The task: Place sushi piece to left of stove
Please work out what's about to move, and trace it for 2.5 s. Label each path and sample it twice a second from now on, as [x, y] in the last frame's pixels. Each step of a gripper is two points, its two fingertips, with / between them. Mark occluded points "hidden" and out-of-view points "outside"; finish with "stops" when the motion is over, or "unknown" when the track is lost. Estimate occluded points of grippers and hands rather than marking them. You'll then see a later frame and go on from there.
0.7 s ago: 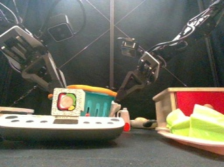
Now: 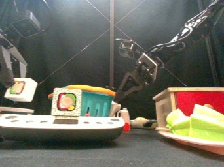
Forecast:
white toy sushi piece: [21, 90] [13, 102] [6, 115] [1, 122] [1, 122] hidden
left gripper: [8, 88]/[23, 83] [5, 100]/[14, 96] [2, 112]/[5, 109] [0, 119]/[0, 116] [0, 119]/[1, 116] [0, 119]/[3, 115]

